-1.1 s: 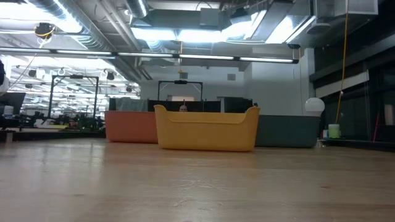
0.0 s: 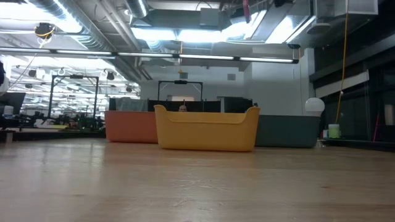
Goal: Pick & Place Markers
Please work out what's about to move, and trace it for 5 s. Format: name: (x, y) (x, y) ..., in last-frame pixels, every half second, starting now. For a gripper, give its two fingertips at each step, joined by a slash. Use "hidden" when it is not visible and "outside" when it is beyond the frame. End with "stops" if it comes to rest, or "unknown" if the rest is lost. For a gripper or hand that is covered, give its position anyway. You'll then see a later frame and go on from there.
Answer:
pink marker: (246, 7) (258, 15) (268, 27) (268, 56) (273, 83) (281, 96) hidden hidden hidden hidden hidden
robot's right gripper: outside outside (259, 14)/(259, 15) (258, 53)/(258, 53) (260, 80)/(260, 80) (271, 98)/(270, 98) (269, 108)/(269, 108) (267, 118)/(267, 118) (268, 130)/(267, 130) stops

